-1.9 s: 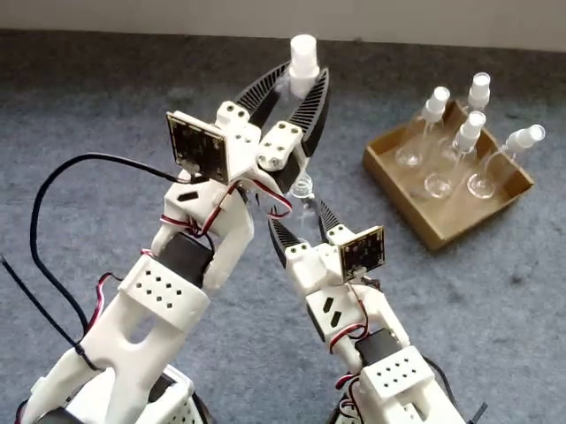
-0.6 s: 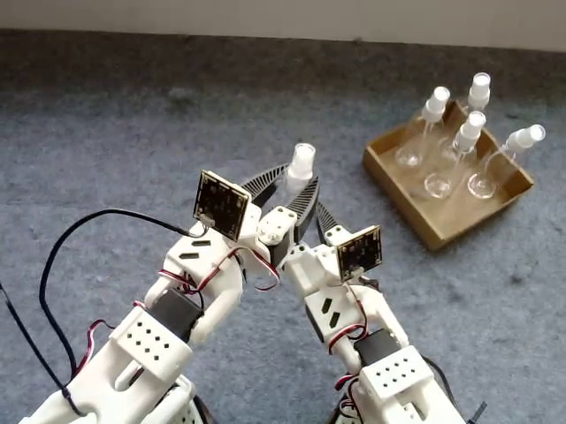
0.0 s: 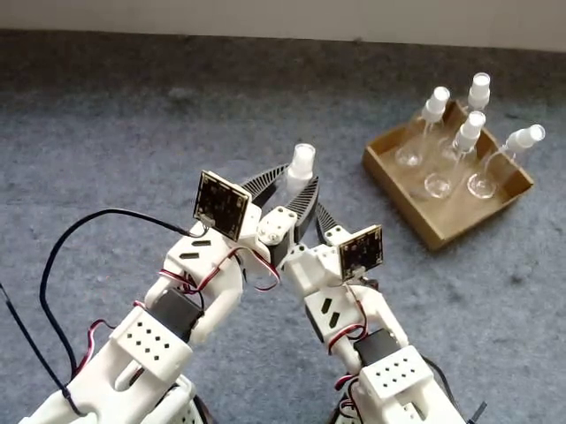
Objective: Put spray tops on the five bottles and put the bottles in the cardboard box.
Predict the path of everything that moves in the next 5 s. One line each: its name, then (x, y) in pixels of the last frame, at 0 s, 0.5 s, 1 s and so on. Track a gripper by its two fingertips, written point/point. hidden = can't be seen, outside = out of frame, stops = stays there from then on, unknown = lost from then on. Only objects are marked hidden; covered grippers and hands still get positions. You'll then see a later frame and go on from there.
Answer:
white spray top: (301, 171) (303, 172) (319, 169) (328, 167) (338, 166) (345, 165) (339, 173) (331, 180) (331, 188) (330, 196) (328, 197)
clear plastic bottle: (297, 217) (298, 218) (307, 215) (313, 214) (319, 213) (324, 213) (304, 213) (300, 223) (298, 227) stops
left gripper: (290, 163)/(318, 177) (294, 165)/(322, 178) (298, 171)/(330, 186) (289, 202)/(313, 214) (280, 233)/(297, 241) (279, 265)/(288, 271) (290, 266)/(303, 276) (277, 258)/(293, 271) (271, 261)/(284, 270) (264, 264)/(274, 269) (284, 261)/(298, 276)
right gripper: (271, 217)/(317, 202) (272, 213)/(318, 205) (283, 204)/(329, 200) (289, 202)/(338, 200) (295, 199)/(346, 200) (299, 197)/(353, 201) (285, 190)/(341, 196) (280, 201)/(338, 208) (279, 204)/(336, 211) stops

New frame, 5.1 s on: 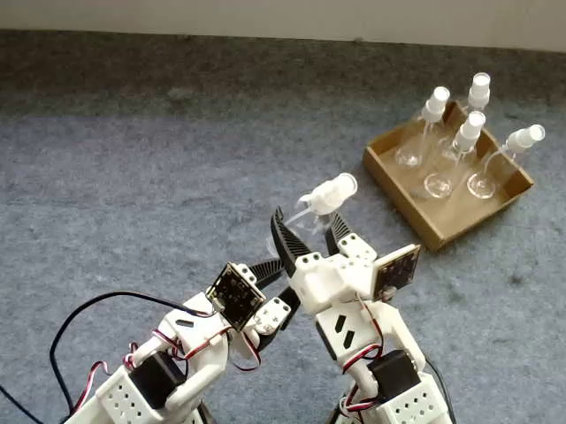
white spray top: (328, 197) (325, 199) (333, 201) (334, 198) (389, 191) (453, 185) (493, 180) (494, 179) (493, 176) (494, 167) (494, 161)
clear plastic bottle: (298, 231) (300, 230) (303, 227) (305, 225) (360, 220) (421, 216) (460, 211) (463, 209) (463, 204) (466, 194) (467, 188)
left gripper: (287, 261)/(303, 277) (289, 254)/(306, 273) (291, 247)/(306, 268) (291, 247)/(304, 264) (272, 236)/(284, 247) (250, 223)/(262, 230) (237, 215)/(249, 219) stops
right gripper: (279, 208)/(335, 212) (279, 207)/(336, 209) (283, 202)/(341, 209) (286, 202)/(343, 208) (345, 197)/(396, 204) (409, 191)/(455, 201) (451, 186)/(493, 196) (454, 184)/(496, 193) (454, 179)/(495, 189) (457, 171)/(496, 181) (457, 165)/(497, 175)

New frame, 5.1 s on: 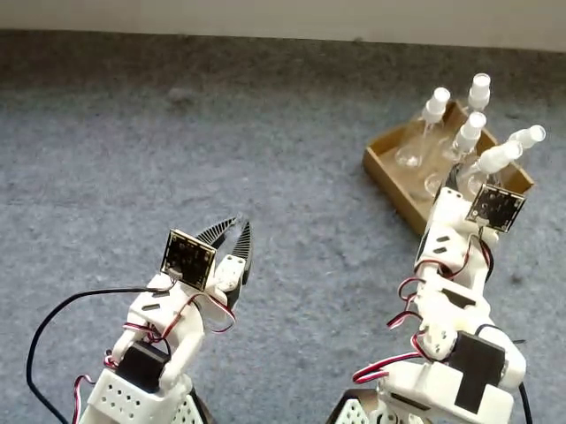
white spray top: (494, 160) (489, 162) (480, 174) (476, 179) (476, 178) (479, 181) (483, 186) (491, 188) (510, 187) (526, 185) (521, 182)
clear plastic bottle: (467, 186) (462, 188) (455, 199) (452, 204) (452, 204) (452, 205) (453, 207) (455, 206) (463, 200) (470, 197) (465, 200)
right gripper: (457, 164)/(497, 174) (452, 167)/(491, 176) (445, 180)/(482, 189) (442, 184)/(478, 194) (443, 183)/(479, 194) (442, 185)/(483, 197) (441, 189)/(489, 203) (441, 191)/(494, 205) (444, 188)/(498, 202) (449, 182)/(499, 195) (459, 175)/(500, 185)

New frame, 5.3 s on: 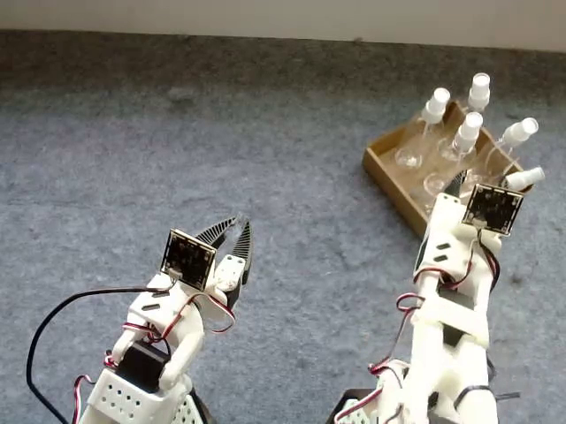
left gripper: (239, 218)/(249, 222) (232, 217)/(243, 220) (225, 216)/(237, 218) (163, 198)/(176, 198) (148, 187)/(160, 189) (141, 222)/(152, 223) (148, 250)/(159, 252) (156, 278)/(167, 280) (160, 300)/(171, 302) (151, 298)/(162, 300) (146, 298)/(157, 299)
right gripper: (465, 170)/(501, 178) (442, 190)/(463, 194) (418, 209)/(426, 209) (392, 249)/(400, 249) (392, 249)/(399, 249) (380, 269)/(388, 269) (378, 280)/(386, 280) (376, 290)/(384, 290) (373, 299)/(381, 299) (365, 300)/(373, 299) (360, 300)/(368, 299)

